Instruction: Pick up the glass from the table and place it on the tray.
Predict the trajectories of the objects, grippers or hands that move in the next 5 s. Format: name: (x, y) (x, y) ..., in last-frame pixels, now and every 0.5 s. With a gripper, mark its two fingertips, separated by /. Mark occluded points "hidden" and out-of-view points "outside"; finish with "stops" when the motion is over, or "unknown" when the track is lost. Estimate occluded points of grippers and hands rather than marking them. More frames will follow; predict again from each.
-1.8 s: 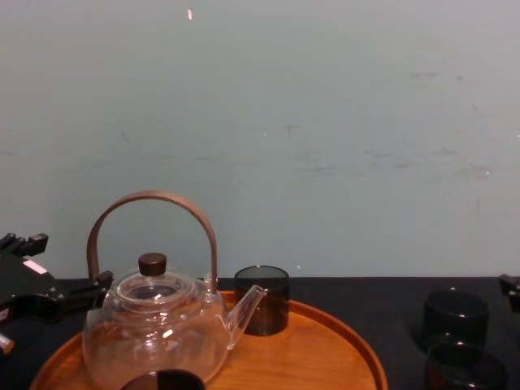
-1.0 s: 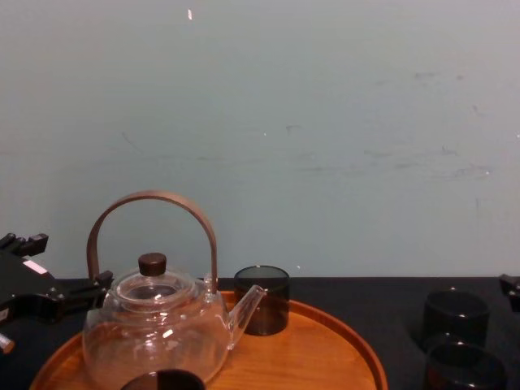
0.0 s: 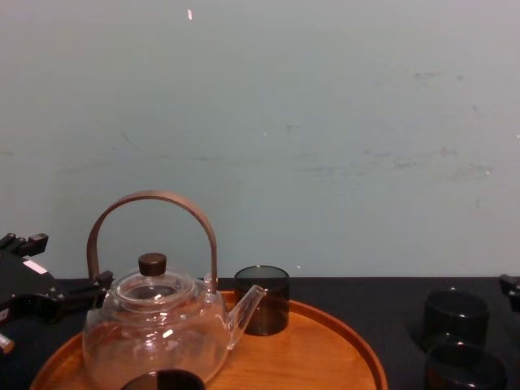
right gripper: (503, 282)/(518, 248) (497, 311)/(518, 275) (491, 339)/(518, 302) (485, 368)/(518, 329) outside outside outside (451, 388)/(504, 378) (434, 388)/(485, 375) (429, 388)/(478, 376) (425, 388)/(471, 377)

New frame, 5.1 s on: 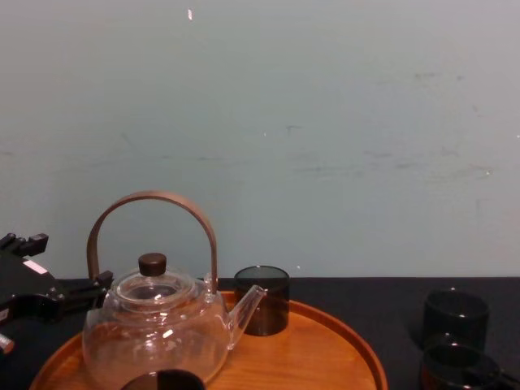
smoky glass cup: (460, 383) (459, 383) (458, 383) (458, 383) (458, 383) (458, 383) (458, 383) (448, 362) (403, 348) (358, 335) (315, 334)
right gripper: (424, 388)/(470, 377) (424, 388)/(468, 378) (424, 388)/(467, 379) (424, 388)/(467, 379) (424, 388)/(467, 379) (424, 388)/(467, 379) (424, 388)/(467, 379) (411, 388)/(458, 348) (366, 378)/(413, 334) (321, 367)/(368, 320) (277, 368)/(325, 318)

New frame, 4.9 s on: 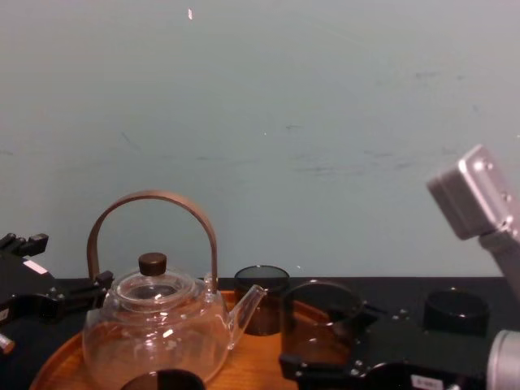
smoky glass cup: (322, 331) (286, 349) (271, 370) (266, 382) (265, 386) (264, 388) (264, 388) (264, 388) (278, 388) stops
right gripper: (284, 364)/(332, 314) (248, 384)/(298, 331) (233, 388)/(284, 354) (228, 388)/(280, 370) (227, 388)/(278, 377) (226, 388)/(277, 380) (227, 388)/(281, 380) (264, 388)/(317, 388) (359, 388)/(410, 380) (425, 367)/(469, 345) (483, 337)/(518, 305)

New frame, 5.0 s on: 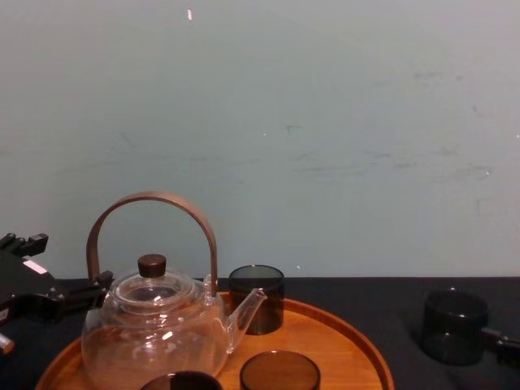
smoky glass cup: (455, 327) (455, 327) (455, 327) (455, 327) (455, 327) (455, 327) (455, 327) (455, 327) (455, 326) (454, 322) (447, 309)
right gripper: (483, 337)/(518, 305) (471, 333)/(514, 306) (458, 328)/(508, 307) (452, 328)/(502, 309) (444, 325)/(493, 306) (433, 321)/(480, 302) (426, 322)/(472, 303) (425, 323)/(469, 303) (427, 323)/(468, 304) (425, 320)/(467, 301) (418, 308)/(461, 288)

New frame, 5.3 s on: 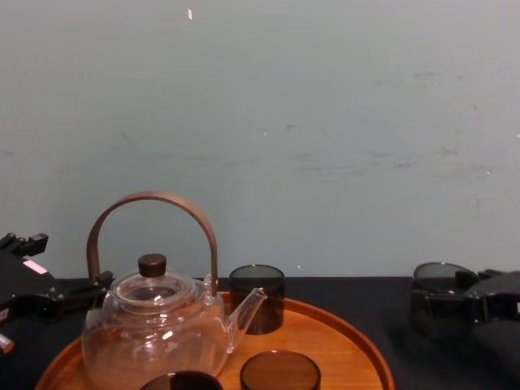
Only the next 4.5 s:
smoky glass cup: (444, 301) (388, 293) (343, 294) (326, 302) (318, 315) (317, 325) (318, 332) stops
right gripper: (414, 301)/(458, 280) (365, 295)/(405, 269) (327, 299)/(358, 269) (310, 308)/(341, 277) (302, 320)/(332, 288) (300, 327)/(333, 293) (299, 328)/(334, 293) (304, 332)/(340, 297) (326, 336)/(369, 304) (377, 307)/(422, 277)

